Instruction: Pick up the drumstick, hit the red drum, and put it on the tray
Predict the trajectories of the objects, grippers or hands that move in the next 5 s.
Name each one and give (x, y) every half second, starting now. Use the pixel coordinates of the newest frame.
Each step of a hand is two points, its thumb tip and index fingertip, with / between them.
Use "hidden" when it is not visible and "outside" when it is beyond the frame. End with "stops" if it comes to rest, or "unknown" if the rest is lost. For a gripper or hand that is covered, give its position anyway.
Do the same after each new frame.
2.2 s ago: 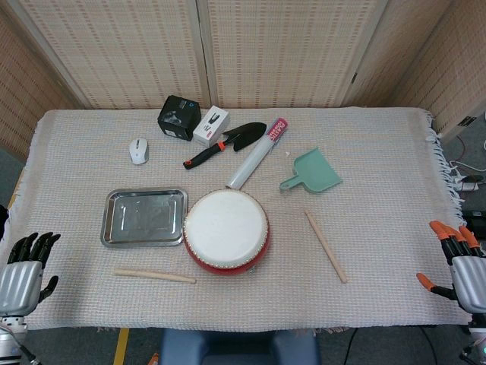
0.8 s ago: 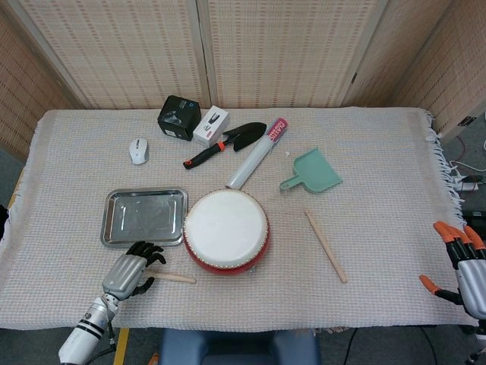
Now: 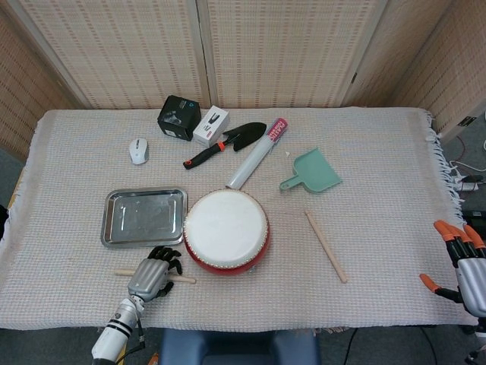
wooden drumstick: (155, 275) (156, 273) (154, 269) (137, 259) (124, 256) (117, 256) (126, 256) (140, 258) (152, 252) (151, 257) (150, 263)
left robot hand: (172, 284)/(180, 273) (171, 282)/(179, 276) (166, 280)/(171, 273) (152, 272)/(152, 262) (139, 263)/(147, 255) (131, 258)/(148, 252) (143, 262)/(156, 258) (162, 265)/(167, 263) (167, 266)/(171, 264) (167, 271)/(169, 269) (169, 277)/(164, 276)

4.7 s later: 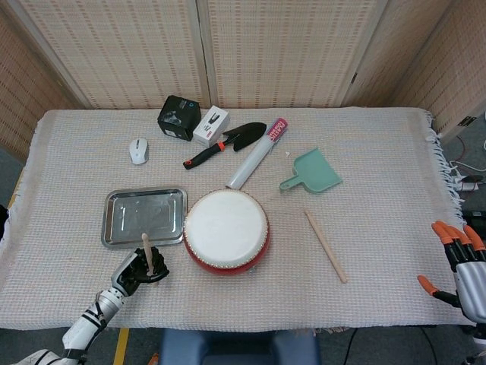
wooden drumstick: (150, 259) (150, 265) (147, 272) (140, 267) (144, 260) (139, 244) (158, 227) (180, 217) (183, 214) (181, 210) (182, 206)
left robot hand: (166, 273)/(167, 271) (171, 280)/(163, 278) (172, 284)/(163, 282) (171, 283)/(161, 283) (166, 276)/(158, 282) (151, 253)/(147, 248) (164, 234)/(165, 223) (182, 225)/(186, 214) (182, 222)/(187, 211) (181, 218)/(185, 207) (182, 214)/(186, 203)

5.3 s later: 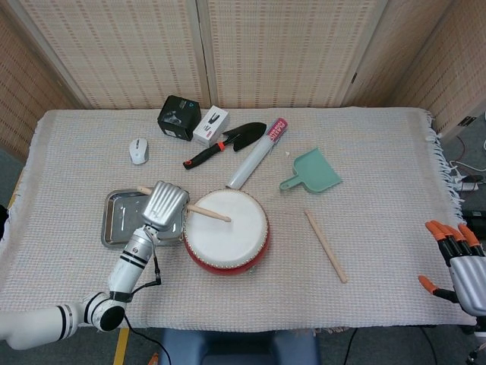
wooden drumstick: (184, 205) (179, 204) (178, 203) (177, 201) (173, 204) (171, 204) (166, 198) (145, 199) (149, 205) (150, 208) (150, 211)
left robot hand: (183, 212)/(188, 202) (180, 211)/(185, 201) (178, 211)/(184, 200) (174, 208)/(180, 197) (173, 210)/(178, 200) (171, 210)/(176, 200) (164, 207)/(169, 195) (143, 208)/(147, 196) (146, 212)/(152, 199) (149, 216)/(159, 191) (147, 219)/(159, 181)

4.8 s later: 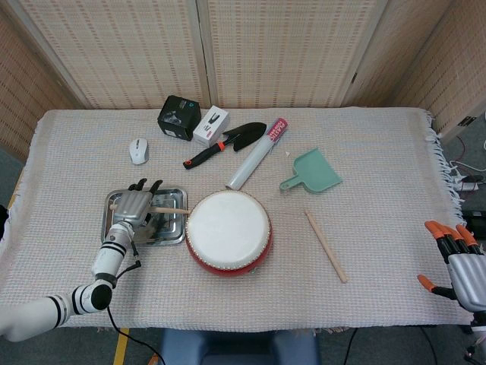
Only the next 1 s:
left robot hand: (149, 217)/(161, 182) (145, 221)/(156, 181) (130, 213)/(133, 169)

